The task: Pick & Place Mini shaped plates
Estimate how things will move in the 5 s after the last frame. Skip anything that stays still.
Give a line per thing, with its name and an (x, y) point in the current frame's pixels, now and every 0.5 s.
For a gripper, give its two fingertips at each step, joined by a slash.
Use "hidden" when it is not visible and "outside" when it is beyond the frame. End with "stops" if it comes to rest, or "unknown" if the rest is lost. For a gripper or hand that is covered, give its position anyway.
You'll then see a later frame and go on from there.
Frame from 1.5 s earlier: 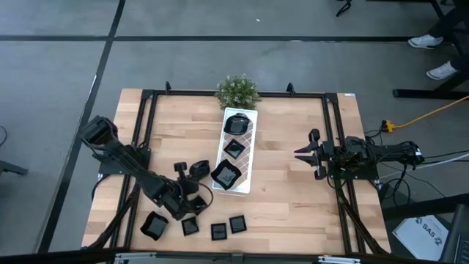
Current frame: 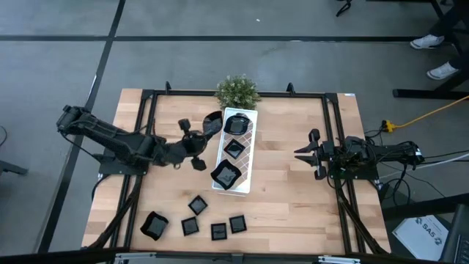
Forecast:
black oval mini plate: (213, 123) (225, 122) (237, 121) stops
robot's left gripper: (212, 136)/(212, 136) (228, 134)/(228, 134) (232, 131)/(232, 131) (233, 131)/(233, 131) (233, 129)/(233, 132) (225, 137)/(225, 139) (211, 159)/(211, 161) (207, 172)/(207, 174) (200, 180)/(200, 182) (197, 187)/(197, 188) (196, 190)/(196, 191)

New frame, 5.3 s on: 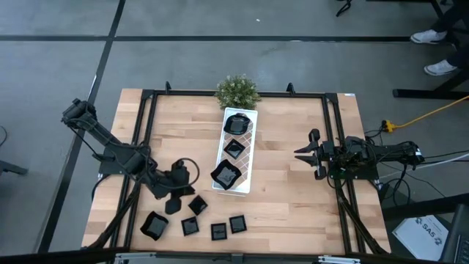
robot's left gripper: (195, 192)/(194, 194) (192, 201)/(192, 203) (195, 208)/(195, 210) (196, 216)/(196, 218) (189, 228)/(189, 230) (172, 242)/(172, 243) (178, 232)/(178, 233) (180, 222)/(180, 223) (173, 230)/(173, 230) (152, 228)/(153, 228) (145, 220)/(149, 223)

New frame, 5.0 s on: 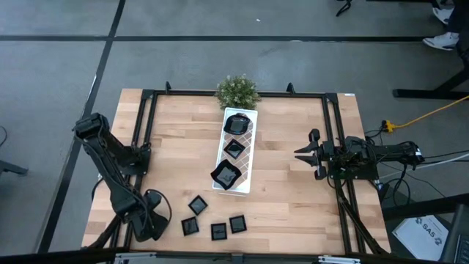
black wavy-edged square plate: (154, 226) (154, 226) (154, 226) (155, 226) (154, 226) (154, 226) (163, 221) (174, 215) (185, 210) (197, 194) (208, 177)
robot's left gripper: (145, 220)/(149, 223) (146, 218)/(151, 221) (146, 219)/(151, 222) (143, 219)/(148, 222) (144, 219)/(148, 222) (145, 221)/(146, 222) (150, 221)/(150, 221) (166, 215)/(166, 215) (179, 201)/(179, 202) (193, 185)/(193, 185) (201, 168)/(201, 168)

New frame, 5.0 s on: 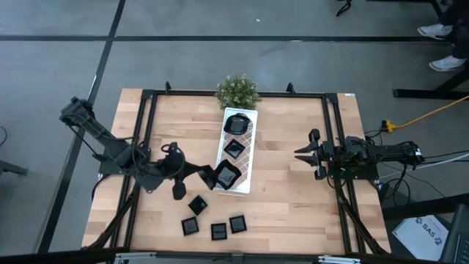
black wavy-edged square plate: (208, 177) (214, 173) (219, 173) (221, 174) (223, 175) stops
robot's left gripper: (201, 168)/(201, 168) (206, 163)/(206, 163) (211, 163)/(211, 163) (215, 166)/(215, 167) (216, 165)/(216, 167) (216, 161)/(217, 166) (214, 173)/(214, 179) (205, 194)/(204, 200) (196, 206)/(196, 211) (193, 196)/(194, 201) (191, 195)/(193, 200)

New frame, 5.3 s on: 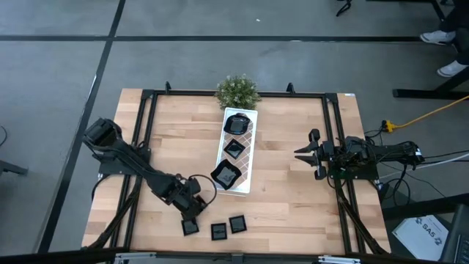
small black square plate: (198, 205) (198, 205) (197, 205) (197, 205) (199, 203) (205, 193) (211, 181) (217, 170) (224, 159) (230, 147) (234, 147)
robot's left gripper: (190, 198)/(192, 202) (192, 199)/(194, 203) (192, 200)/(193, 202) (194, 202)/(194, 202) (195, 199)/(195, 199) (200, 184)/(200, 184) (208, 175)/(208, 175) (213, 159)/(213, 160) (217, 149)/(217, 149) (224, 144)/(224, 144) (231, 142)/(231, 142)

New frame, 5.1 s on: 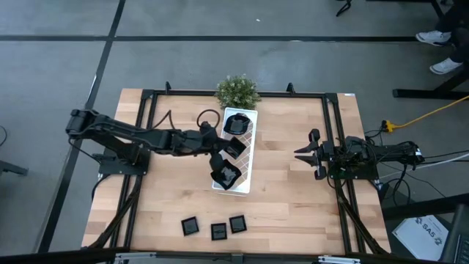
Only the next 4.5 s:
robot's left gripper: (232, 143)/(232, 143) (230, 144)/(230, 144) (229, 144)/(230, 146) (229, 143)/(230, 147) (225, 151)/(225, 156) (215, 185)/(214, 190) (202, 206)/(200, 211) (202, 209)/(201, 213) (193, 216)/(193, 220) (189, 216)/(189, 220)

